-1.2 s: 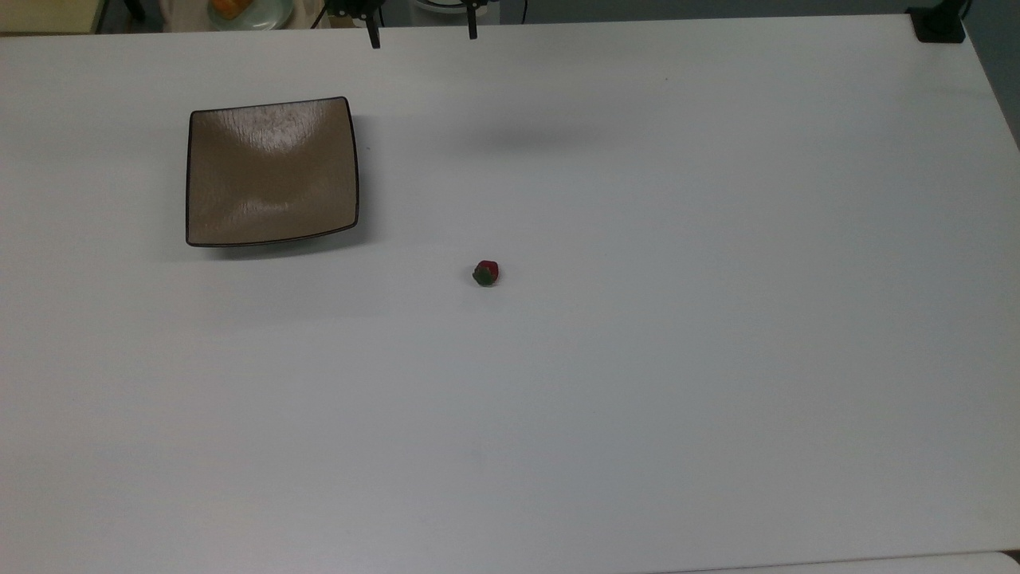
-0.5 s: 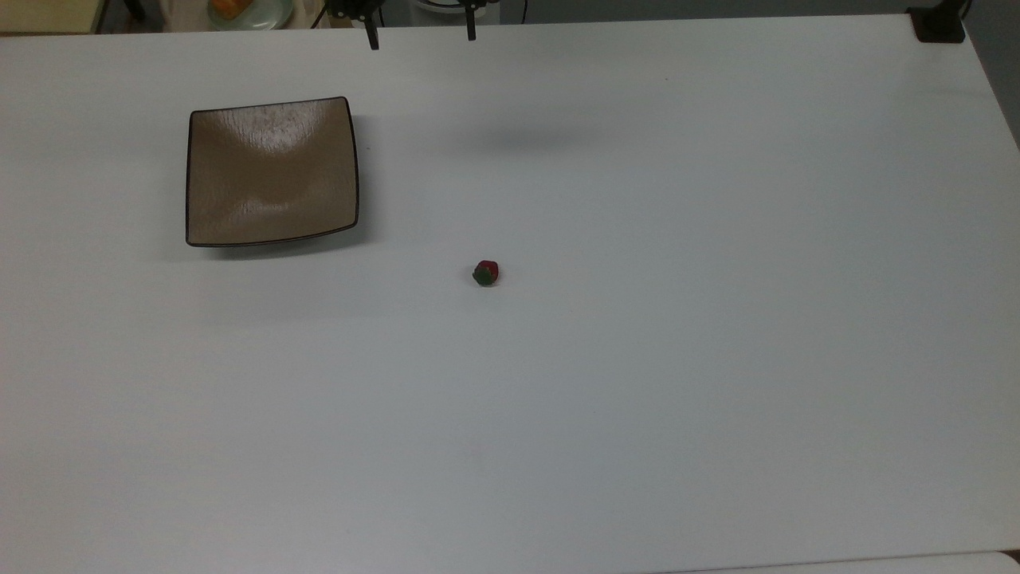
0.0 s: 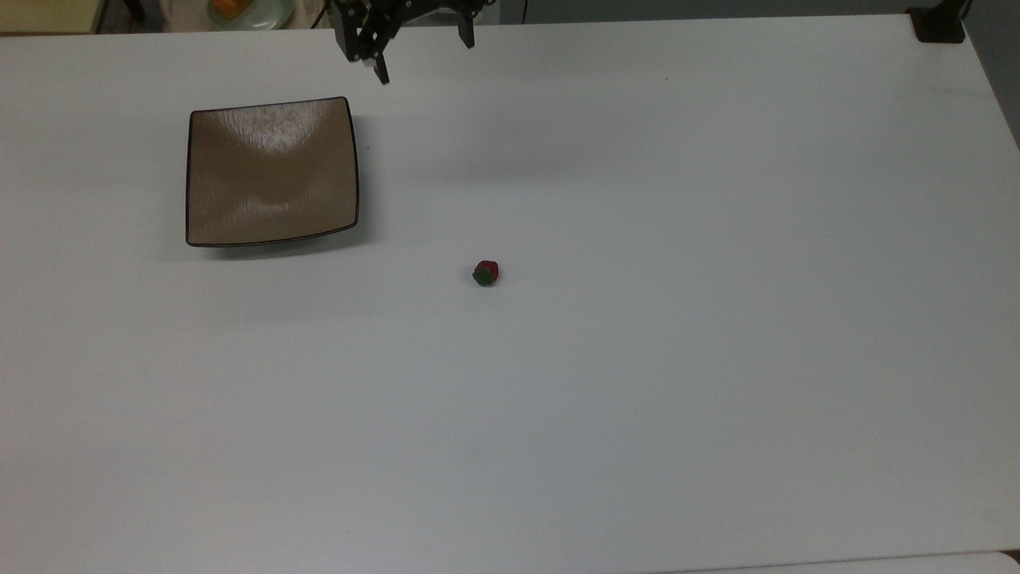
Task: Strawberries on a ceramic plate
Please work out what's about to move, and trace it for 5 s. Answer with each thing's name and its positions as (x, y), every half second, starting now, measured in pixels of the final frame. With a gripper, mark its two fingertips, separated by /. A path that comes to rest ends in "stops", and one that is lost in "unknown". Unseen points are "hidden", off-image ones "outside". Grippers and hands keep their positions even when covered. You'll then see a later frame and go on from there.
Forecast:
red strawberry: (486, 273) (486, 273) (486, 273) (486, 273) (486, 273) (486, 273) (485, 276) (486, 277) (479, 229) (411, 135) (328, 98)
gripper: (386, 78)/(464, 49) (395, 161)/(466, 126) (403, 206)/(470, 171) (411, 239)/(474, 204) (432, 276)/(491, 240) (456, 292)/(506, 259) (469, 292)/(492, 276) (471, 292)/(490, 278) (460, 241)/(483, 228) (393, 131)/(420, 119) (303, 100)/(331, 89)

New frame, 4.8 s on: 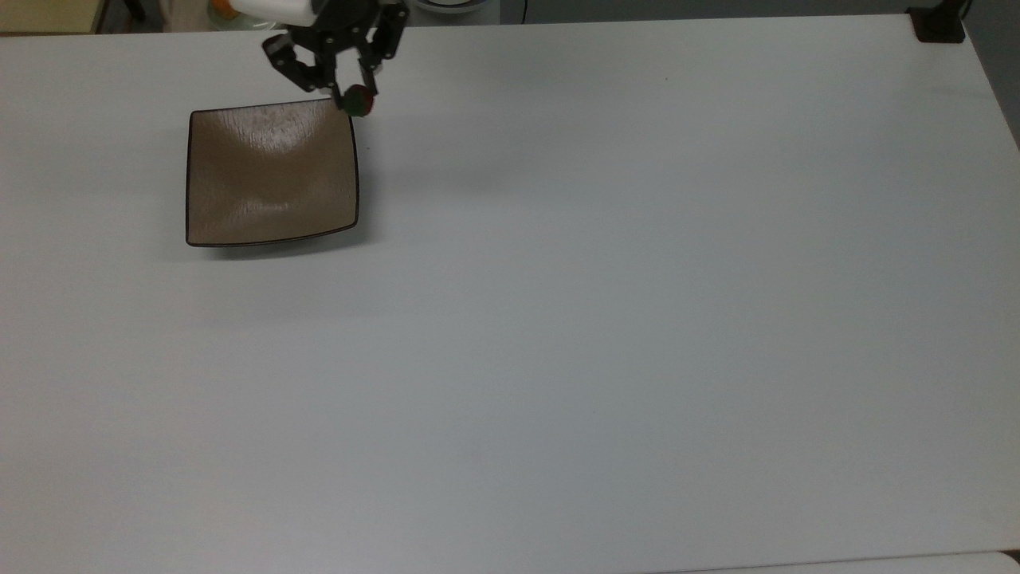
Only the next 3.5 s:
red strawberry: (359, 100) (269, 93) (271, 148) (282, 188) (284, 193) (285, 182) stops
gripper: (339, 104)/(367, 94) (257, 102)/(282, 89) (260, 158)/(282, 145) (271, 196)/(291, 184) (262, 207)/(303, 183) (239, 133)/(311, 108) (274, 36)/(360, 31) (393, 35)/(481, 30)

